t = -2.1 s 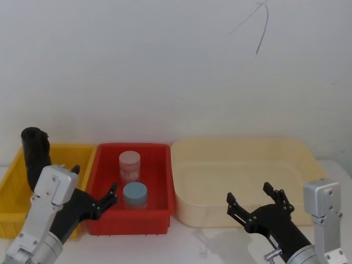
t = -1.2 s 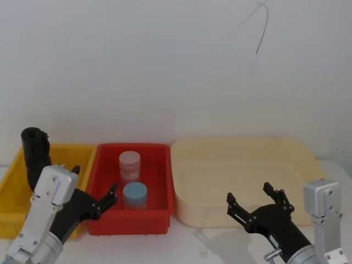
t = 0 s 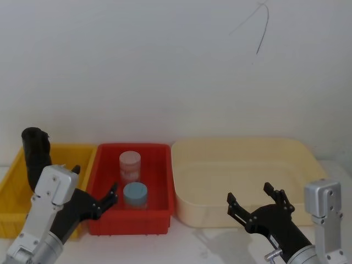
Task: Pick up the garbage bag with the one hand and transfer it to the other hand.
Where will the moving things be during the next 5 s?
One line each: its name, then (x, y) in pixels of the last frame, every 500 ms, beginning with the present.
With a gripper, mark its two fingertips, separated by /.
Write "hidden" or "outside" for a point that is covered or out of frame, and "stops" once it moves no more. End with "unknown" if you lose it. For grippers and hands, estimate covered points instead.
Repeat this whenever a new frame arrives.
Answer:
black garbage bag roll: (46, 185) (46, 185) (46, 185) (46, 185) (46, 185) (46, 185) (46, 185) (46, 185) (46, 185) (51, 184) (53, 174)
robot's left gripper: (85, 168)/(120, 186) (85, 168)/(120, 186) (68, 177)/(105, 194) (38, 194)/(77, 209) (8, 198)/(49, 208) outside/(40, 197) (10, 174)/(47, 186) (25, 169)/(60, 182) (44, 166)/(73, 180) (57, 168)/(72, 176) (59, 169)/(71, 175)

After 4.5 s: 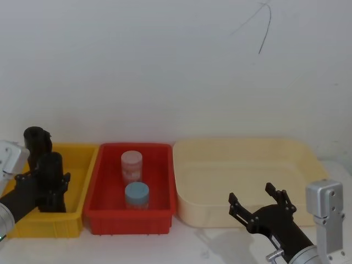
black garbage bag roll: (51, 184) (53, 174) (55, 164) (61, 150) (82, 143) (115, 147) (141, 155) (153, 161) (158, 166) (162, 172) (165, 179)
robot's left gripper: (57, 168)/(72, 176) (59, 169)/(71, 175) (63, 153)/(74, 160) (69, 126)/(80, 134) (93, 118)/(103, 125) (129, 123)/(137, 132) (158, 130)/(166, 139) (170, 139)/(177, 149) (174, 140)/(181, 151) (176, 146)/(182, 157) (182, 156)/(187, 167)
robot's right gripper: (230, 195)/(265, 185) (230, 192)/(265, 182) (224, 172)/(258, 158) (214, 159)/(245, 142) (205, 176)/(234, 157) (196, 194)/(223, 175) (189, 196)/(215, 177) (183, 192)/(209, 171) (175, 198)/(200, 174) (170, 202)/(196, 178) (162, 209)/(187, 183)

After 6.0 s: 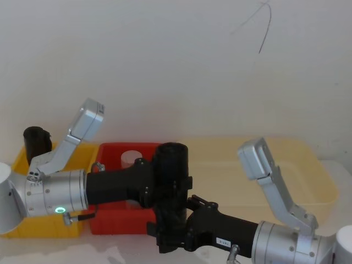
black garbage bag roll: (171, 197) (171, 198) (169, 199) (169, 199) (170, 197) (178, 188) (186, 181) (191, 171) (199, 152) (203, 156) (209, 186)
robot's left gripper: (190, 172)/(194, 183) (191, 173)/(194, 185) (191, 173)/(194, 185) (191, 174)/(195, 185) (191, 171)/(196, 188) (185, 164)/(195, 194) (162, 147)/(177, 176) (133, 132)/(150, 157) (110, 131)/(130, 153) (87, 131)/(112, 149) (67, 133)/(96, 147)
robot's right gripper: (146, 226)/(171, 200) (145, 227)/(168, 204) (147, 224)/(164, 207) (148, 223)/(163, 209) (148, 221)/(162, 208) (157, 209)/(171, 197) (166, 201)/(180, 190) (174, 190)/(188, 180) (182, 170)/(197, 163) (194, 152)/(211, 148) (195, 147)/(224, 143)

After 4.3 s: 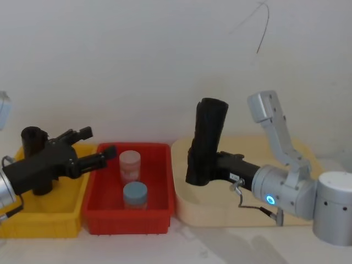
black garbage bag roll: (206, 141) (200, 178) (218, 194) (218, 194) (218, 194) (218, 194) (218, 194) hidden hidden hidden hidden
robot's left gripper: (97, 131)/(119, 151) (74, 132)/(102, 148) (62, 133)/(91, 147) (58, 134)/(88, 147) stops
robot's right gripper: (189, 158)/(205, 153) (197, 147)/(221, 144) (192, 146)/(222, 139) (178, 150)/(208, 134) (147, 178)/(174, 155) (131, 190)/(158, 167) (126, 189)/(154, 168) (123, 191)/(150, 170) (127, 194)/(153, 173) (129, 201)/(155, 180) (123, 200)/(149, 180)

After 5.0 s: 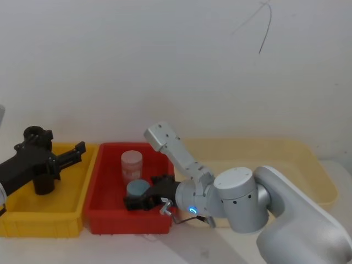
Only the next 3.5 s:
jar with blue lid: (139, 199) (139, 192) (140, 185) (164, 159) (188, 144) hidden hidden hidden
robot's left gripper: (56, 134)/(87, 147) (56, 134)/(87, 147) (56, 134)/(87, 147) (56, 134)/(87, 147) (56, 134)/(87, 147) (56, 134)/(87, 147) (68, 139)/(97, 153) (90, 147)/(116, 164)
robot's right gripper: (123, 200)/(149, 180) (122, 197)/(140, 185) (126, 184)/(144, 174) (152, 135)/(171, 127) (184, 138)/(206, 128) (199, 151)/(228, 135) (193, 160)/(224, 139) (183, 168)/(215, 144)

